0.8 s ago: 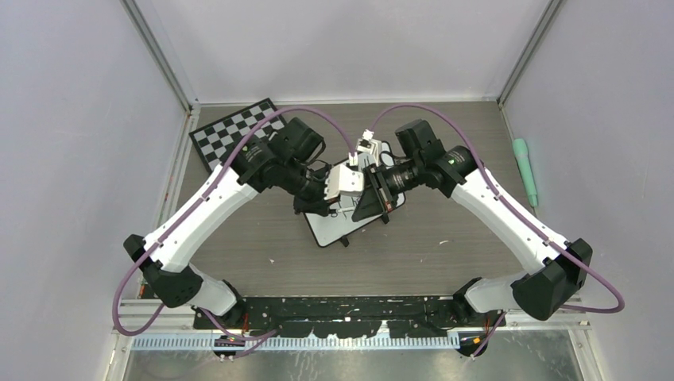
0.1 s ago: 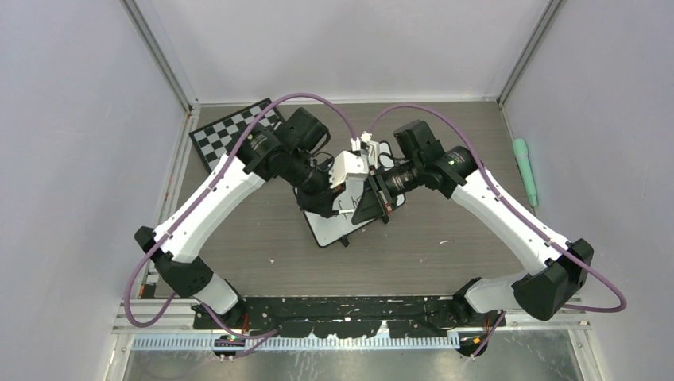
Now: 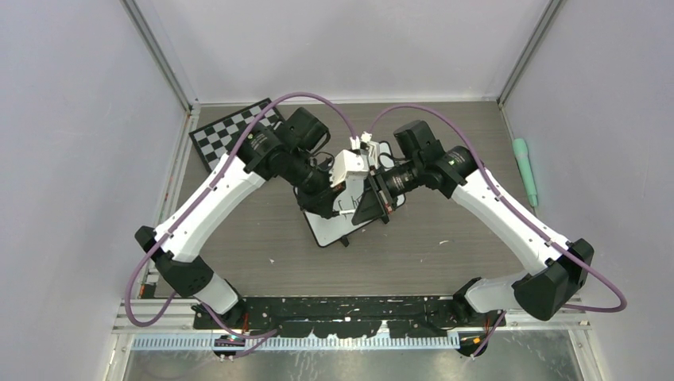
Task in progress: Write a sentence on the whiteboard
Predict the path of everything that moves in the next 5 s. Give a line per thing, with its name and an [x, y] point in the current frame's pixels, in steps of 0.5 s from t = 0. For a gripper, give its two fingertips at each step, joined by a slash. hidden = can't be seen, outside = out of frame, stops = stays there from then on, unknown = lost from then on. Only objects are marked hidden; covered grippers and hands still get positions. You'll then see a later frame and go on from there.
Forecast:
white marker with black cap: [343, 212] [343, 203] [342, 195] [342, 196] [343, 196] [347, 196] [353, 196] [356, 199] [357, 203] hidden hidden
robot's left gripper: [334, 214]/[334, 216] [346, 198]/[347, 210] [312, 173]/[318, 205] [330, 191]/[331, 205] [333, 201]/[333, 208] [339, 215]/[339, 217] [341, 210]/[341, 211] [335, 215]/[336, 216] [341, 217]/[341, 218] [344, 219]/[344, 220] [345, 220]/[346, 221]
robot's right gripper: [352, 222]/[353, 221] [353, 217]/[354, 215] [354, 198]/[355, 197] [349, 207]/[349, 207] [348, 205]/[349, 204] [352, 212]/[352, 211] [362, 215]/[366, 203] [391, 208]/[398, 178] [372, 215]/[371, 190] [362, 208]/[361, 202] [360, 206]/[360, 205]

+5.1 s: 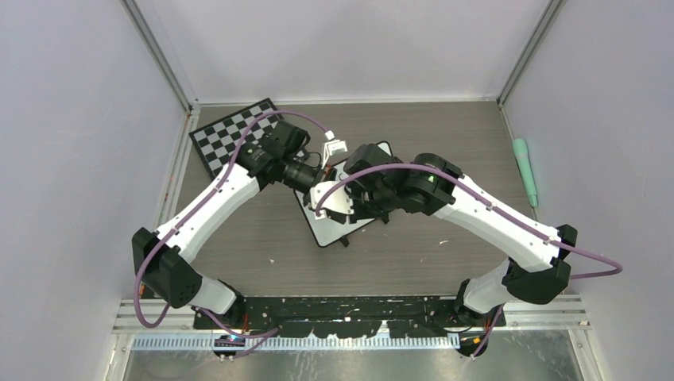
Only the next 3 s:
robot's left gripper: [346, 220]/[346, 221] [349, 215]/[351, 218] [314, 178]/[325, 188] [274, 159]/[296, 166] [239, 180]/[264, 181] [236, 187]/[261, 190] [230, 182]/[256, 186]
robot's right gripper: [360, 206]/[360, 204] [363, 205]/[363, 203] [404, 196]/[405, 193] [446, 181]/[448, 180] [462, 199]/[464, 198] [463, 200]/[468, 200] [462, 188]/[476, 187]

